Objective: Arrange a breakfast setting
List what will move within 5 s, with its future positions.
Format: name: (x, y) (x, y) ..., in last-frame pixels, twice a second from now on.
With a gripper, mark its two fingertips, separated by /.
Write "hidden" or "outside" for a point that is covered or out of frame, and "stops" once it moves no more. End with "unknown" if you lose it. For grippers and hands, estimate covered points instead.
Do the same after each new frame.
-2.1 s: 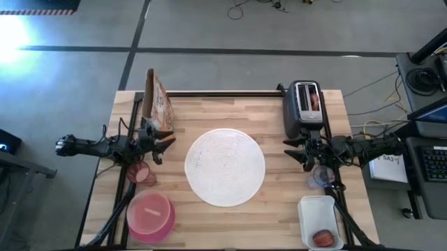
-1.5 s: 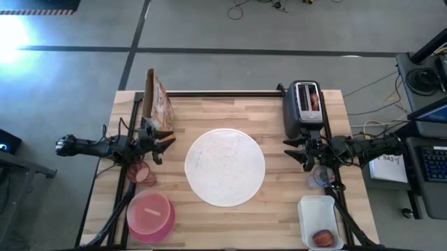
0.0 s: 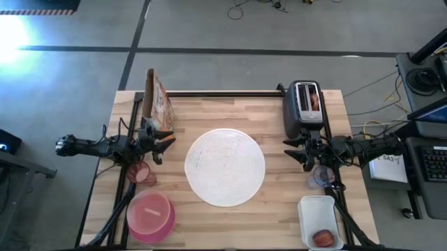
robot's left gripper: (174, 133)/(176, 138) (172, 129)/(174, 134) (168, 123)/(172, 130) (168, 122)/(170, 129) (165, 124)/(170, 128) (159, 129)/(167, 134) (151, 133)/(160, 137) (150, 135)/(159, 140) (146, 124)/(162, 131) (149, 118)/(163, 121) (149, 117)/(164, 120)

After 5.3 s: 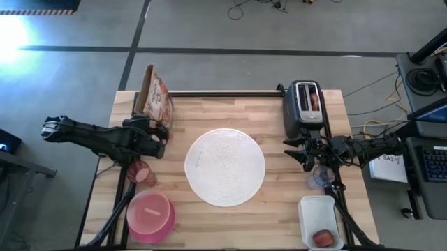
orange and white cereal box: (154, 104) (158, 103) (150, 103) (148, 103) (146, 103) stops
robot's left gripper: (151, 117)/(161, 119) (154, 116)/(155, 117) (147, 115)/(147, 115) (149, 119)/(149, 119) (145, 116)/(149, 117) (143, 120)/(149, 121) (144, 120)/(149, 121) (142, 121)/(150, 122) (138, 117)/(153, 119) (137, 118)/(148, 124) (142, 132)/(152, 139)

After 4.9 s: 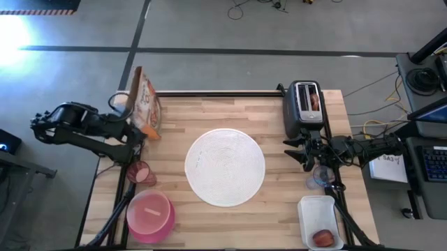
translucent red cup: (142, 174) (142, 174) (142, 174) (142, 174) (142, 175) (144, 175) (145, 174) (146, 173) (156, 159) (175, 144) (200, 138)
robot's left gripper: (139, 129)/(149, 136) (156, 145)/(165, 154) (149, 167)/(160, 176) (141, 173)/(153, 183) (143, 176)/(154, 186) (144, 177)/(154, 186) (148, 180)/(149, 181) (151, 176)/(151, 176) (166, 163)/(166, 163) (183, 153)/(183, 153) (203, 146)/(203, 146)

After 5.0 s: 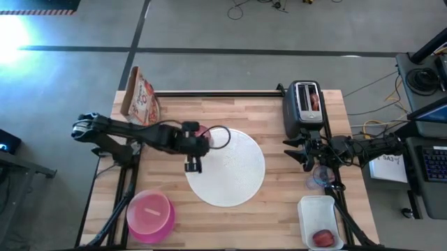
translucent red cup: (200, 138) (204, 129) stops
translucent peach bowl: (149, 213) (149, 213) (149, 213) (149, 213) (149, 213) (149, 213) (149, 213) (149, 213) (149, 213) (153, 199) (159, 189)
pink plate: (152, 220) (152, 220) (152, 220) (152, 220) (152, 220) (152, 220) (152, 220) (152, 220) (152, 220) (154, 206) (155, 199)
robot's left gripper: (203, 146)/(203, 146) (205, 140)/(205, 140) (205, 140)/(205, 140) (206, 138)/(205, 140) (204, 132)/(204, 137) (186, 158)/(186, 164) (165, 191)/(168, 196) (164, 202)/(170, 208) (167, 204)/(174, 211) (170, 204)/(171, 205) (168, 207)/(168, 207)

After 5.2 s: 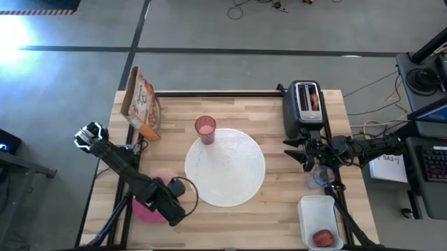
translucent peach bowl: (161, 188) (188, 180) (215, 172) (238, 166) (245, 171) stops
pink plate: (155, 200) (155, 200) (155, 200) (155, 200) (155, 200) (155, 200) (155, 200) (155, 200) (155, 200) (156, 196) (157, 189)
robot's left gripper: (173, 204)/(173, 204) (202, 185)/(202, 185) (222, 183)/(222, 183) (229, 184)/(229, 184) (232, 185)/(232, 185) (234, 179)/(232, 182) (220, 175)/(218, 181) (189, 184)/(191, 190) (175, 195)/(181, 200) (174, 194)/(181, 200) (174, 197)/(176, 199)

